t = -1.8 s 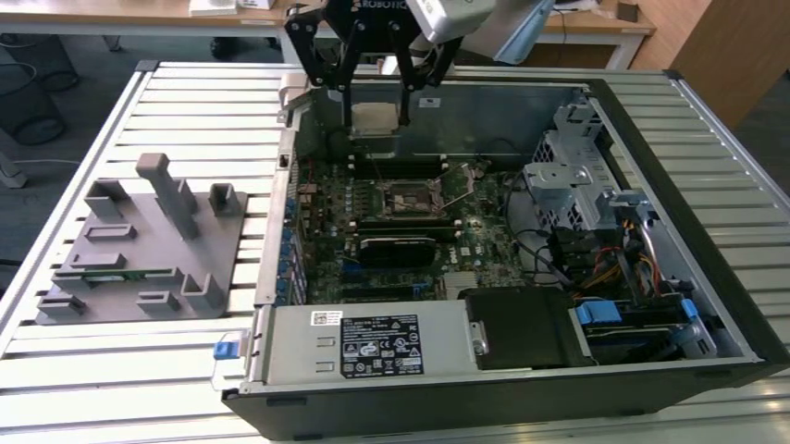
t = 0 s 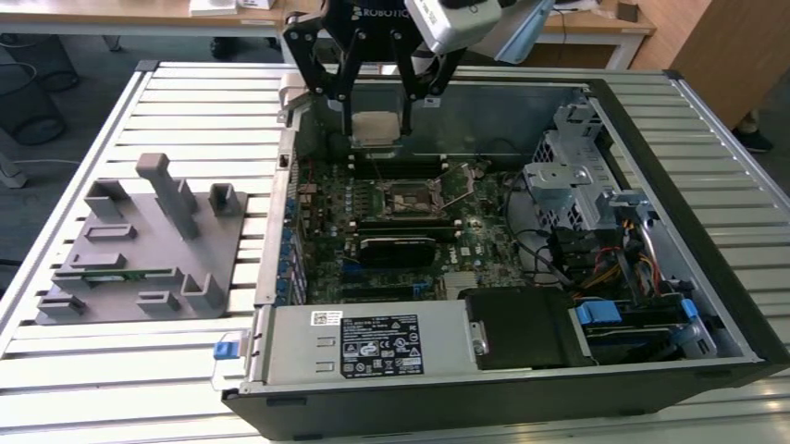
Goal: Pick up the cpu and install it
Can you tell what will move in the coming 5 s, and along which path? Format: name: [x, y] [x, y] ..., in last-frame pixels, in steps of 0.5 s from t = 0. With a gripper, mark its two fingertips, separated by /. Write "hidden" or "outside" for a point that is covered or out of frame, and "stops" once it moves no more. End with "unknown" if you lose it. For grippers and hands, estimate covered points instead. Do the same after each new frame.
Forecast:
silver CPU chip: [375, 128] [381, 126] [386, 123] [391, 120] [396, 118] [399, 116] [402, 115] [405, 114] [407, 113] stops
gripper: [399, 141]/[354, 142] [400, 136]/[355, 137] [404, 132]/[360, 133] [413, 130]/[369, 130] [418, 129]/[375, 130] [419, 129]/[376, 129] [421, 128]/[378, 129] [424, 128]/[381, 128] [427, 127]/[384, 127] [429, 123]/[387, 123] [430, 122]/[388, 122]

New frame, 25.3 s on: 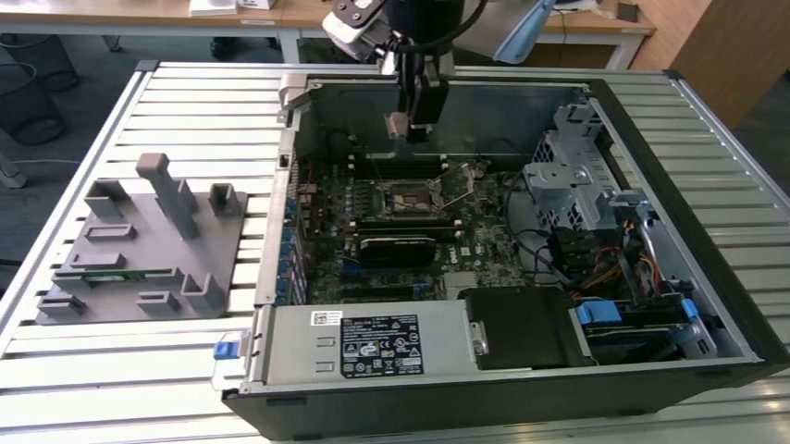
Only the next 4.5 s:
silver CPU chip: [405, 123] [406, 127] [406, 131] [406, 134] [406, 136] [406, 136] [406, 137] [407, 139] stops
gripper: [413, 149]/[406, 125] [414, 152]/[407, 128] [414, 154]/[407, 130] [414, 158]/[407, 134] [414, 159]/[407, 135] [414, 159]/[407, 136] [414, 161]/[407, 137] [414, 163]/[407, 139] stops

